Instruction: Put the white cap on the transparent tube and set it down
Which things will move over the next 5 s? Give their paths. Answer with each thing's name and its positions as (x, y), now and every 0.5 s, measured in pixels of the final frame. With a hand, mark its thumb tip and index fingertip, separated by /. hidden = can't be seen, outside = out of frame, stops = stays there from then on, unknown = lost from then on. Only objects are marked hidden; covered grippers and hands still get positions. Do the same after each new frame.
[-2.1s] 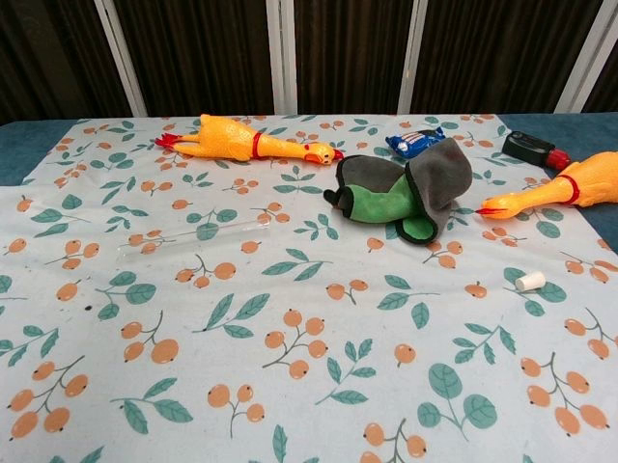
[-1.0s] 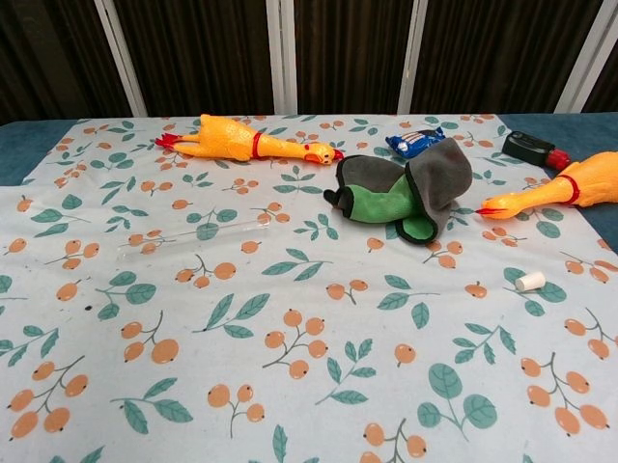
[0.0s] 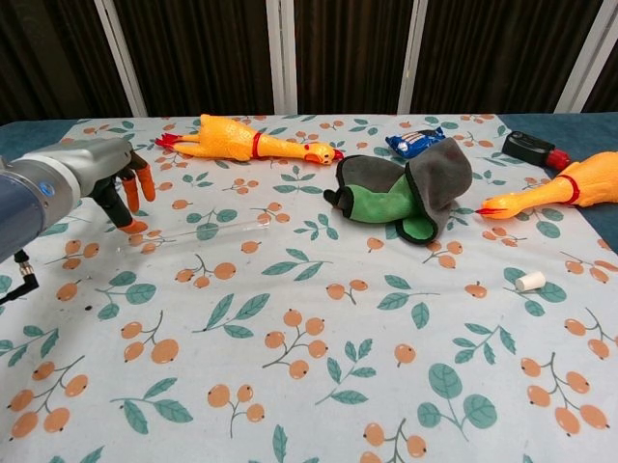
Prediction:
transparent test tube: (194, 237) (194, 237) (194, 237) (194, 237) (193, 232) (197, 211) (196, 190) (171, 165) (163, 131) (168, 116) (168, 116)
left robot hand: (145, 227)/(152, 198) (169, 242)/(174, 219) (181, 251)/(182, 233) (182, 252)/(183, 235) (184, 243)/(182, 229) (186, 222)/(187, 207) (182, 203)/(185, 185) (155, 180)/(158, 162) (144, 150)/(147, 132) (148, 137)/(152, 118) (147, 137)/(152, 118)
right robot hand: outside outside outside outside outside outside outside outside outside (556, 269)/(532, 221) (542, 282)/(522, 243)

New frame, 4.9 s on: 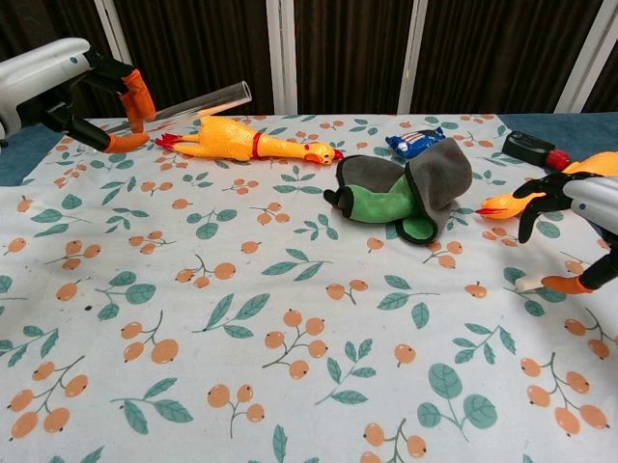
transparent test tube: (168, 117) (169, 113) (170, 112) (168, 113) (167, 114) (167, 115) (162, 112) (174, 113) (203, 123) (245, 117) (261, 113)
white cap: (530, 282) (530, 282) (530, 282) (530, 282) (530, 282) (528, 282) (525, 283) (527, 240) (523, 147) (501, 73) (439, 49)
left robot hand: (147, 138)/(152, 119) (147, 132)/(152, 114) (148, 130)/(152, 113) (146, 131)/(151, 113) (145, 132)/(150, 114) (145, 133)/(150, 115) (140, 131)/(145, 114) (151, 132)/(154, 114) (186, 141)/(188, 123) (228, 138)/(228, 121) (245, 131)/(243, 116)
right robot hand: (544, 281)/(522, 240) (535, 288)/(519, 255) (537, 295)/(523, 265) (534, 295)/(523, 267) (539, 292)/(529, 269) (537, 291)/(529, 271) (535, 290)/(527, 271) (538, 248)/(531, 228) (531, 156)/(529, 133) (509, 85)/(510, 60) (449, 60)/(447, 35)

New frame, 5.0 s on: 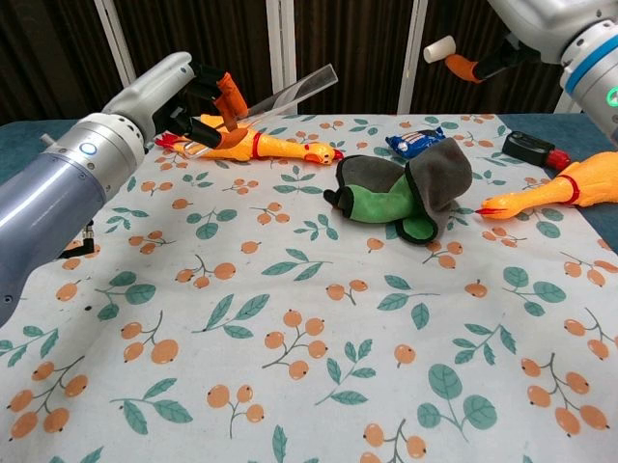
transparent test tube: (261, 113) (274, 115) (285, 118) (289, 121) (291, 122) (293, 123) (295, 126) (298, 126) (300, 124) (304, 124) (307, 123)
white cap: (439, 49) (400, 54) (392, 64) (387, 68) (382, 74) (380, 78) stops
left robot hand: (245, 131)/(243, 116) (259, 132)/(257, 117) (269, 136)/(267, 120) (273, 139)/(270, 124) (276, 141)/(272, 125) (278, 143)/(274, 127) (281, 145)/(277, 130) (283, 146)/(280, 130) (286, 143)/(282, 129) (291, 143)/(286, 130) (294, 143)/(289, 129)
right robot hand: (449, 60)/(447, 35) (408, 64)/(406, 39) (401, 73)/(398, 49) (397, 78)/(394, 53) (392, 83)/(389, 59) (389, 87)/(386, 62) stops

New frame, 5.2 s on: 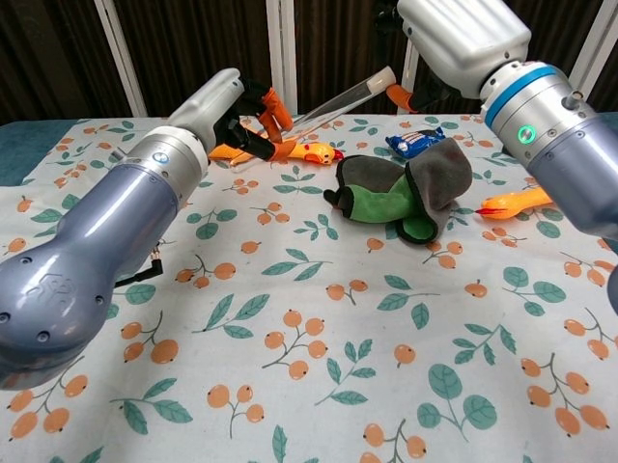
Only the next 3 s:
transparent test tube: (308, 123) (309, 124) (302, 136) (294, 163) (296, 212) (270, 258) (262, 269)
white cap: (381, 80) (384, 103) (377, 144) (370, 174) (376, 228) (352, 252) (343, 254)
left robot hand: (295, 142)/(290, 128) (299, 139)/(295, 124) (296, 143)/(293, 127) (287, 170)/(285, 153) (285, 221)/(286, 201) (257, 252)/(259, 226) (199, 240)/(205, 199)
right robot hand: (389, 89)/(386, 65) (396, 90)/(380, 46) (412, 93)/(382, 17) (436, 88)/(411, 6) (459, 72)/(446, 0) (465, 76)/(453, 0) (479, 96)/(462, 4)

